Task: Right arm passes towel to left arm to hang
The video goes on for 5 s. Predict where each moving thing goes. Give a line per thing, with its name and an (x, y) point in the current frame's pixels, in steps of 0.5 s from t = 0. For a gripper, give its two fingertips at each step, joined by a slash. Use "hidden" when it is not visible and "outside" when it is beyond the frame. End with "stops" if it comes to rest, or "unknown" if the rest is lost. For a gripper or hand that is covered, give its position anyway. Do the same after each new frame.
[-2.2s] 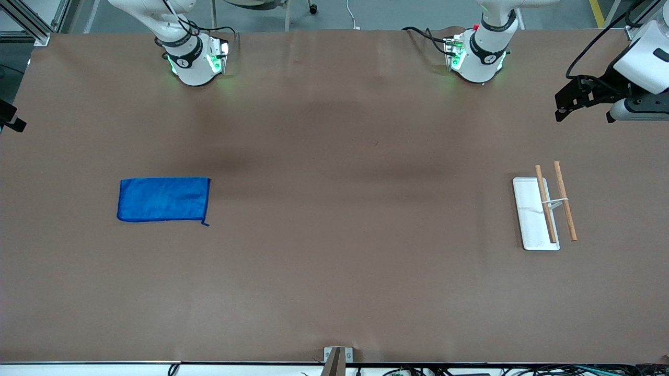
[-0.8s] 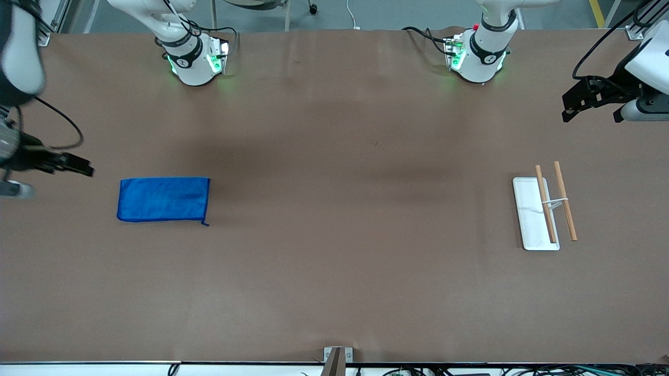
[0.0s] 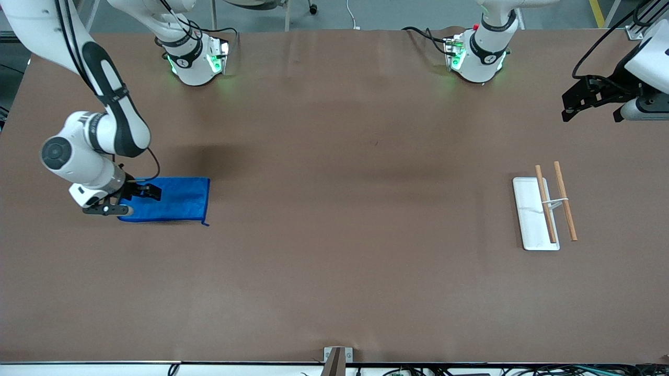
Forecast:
blue towel: (163, 200) (163, 200) (165, 198) (153, 195) (167, 195) (235, 196) (302, 184) (354, 165) (374, 160) (383, 161) (389, 166)
robot's left gripper: (566, 118)/(613, 118) (566, 118)/(613, 118) (566, 117)/(612, 117) (564, 115)/(610, 116) (551, 115)/(591, 118) (485, 151)/(508, 160) (447, 166)/(455, 177) (412, 173)/(409, 183) (398, 169)/(390, 177) (391, 169)/(383, 176) (396, 167)/(388, 171)
robot's right gripper: (130, 197)/(157, 198) (145, 196)/(169, 195) (154, 195)/(162, 195) (139, 189)/(141, 189) (145, 191)/(146, 191) (223, 191)/(224, 190) (302, 174)/(303, 173) (355, 152)/(355, 152) (371, 150)/(372, 150) (384, 152)/(384, 152) (384, 153)/(385, 152)

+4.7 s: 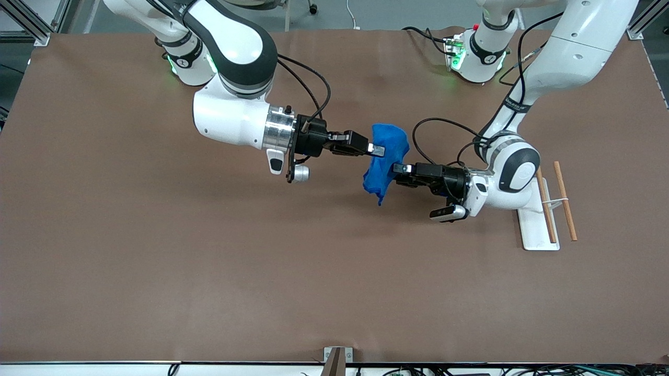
blue towel: (386, 161) (390, 169) (394, 177) (414, 191) (449, 195) (482, 188) (511, 191) (540, 194) (560, 195) (568, 195) (569, 195)
robot's left gripper: (393, 167)/(384, 172) (397, 169)/(392, 172) (403, 176)/(403, 176) (433, 189)/(432, 190) (452, 183)/(453, 183) (500, 185)/(500, 184) (529, 183)/(529, 183) (566, 186)/(566, 185) (591, 189)/(592, 189) (610, 192)/(611, 192) (609, 194)/(610, 194)
robot's right gripper: (384, 152)/(385, 152) (384, 153)/(385, 152) (383, 154)/(385, 153) (341, 179)/(352, 177) (257, 214)/(274, 213) (164, 222)/(188, 223) (82, 198)/(114, 202) (12, 141)/(48, 147) outside/(35, 136) outside/(31, 135) outside/(30, 134)

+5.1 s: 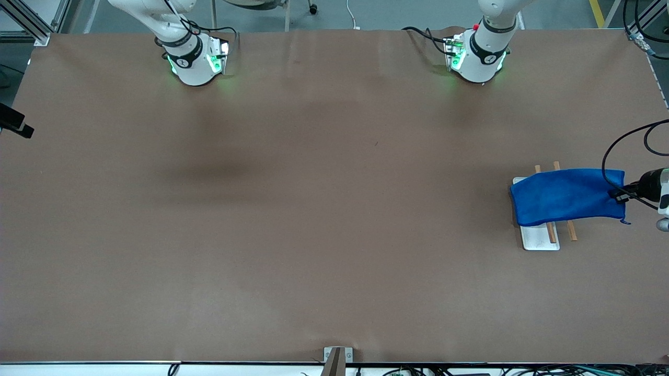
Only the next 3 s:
blue towel: (569, 195) (563, 197) (546, 198) stops
robot's left gripper: (611, 194)/(612, 194) (612, 196)/(617, 194) (621, 203)/(648, 193) (637, 186)/outside (623, 156)/(668, 149) (580, 131)/(626, 127) (562, 117)/(607, 115)

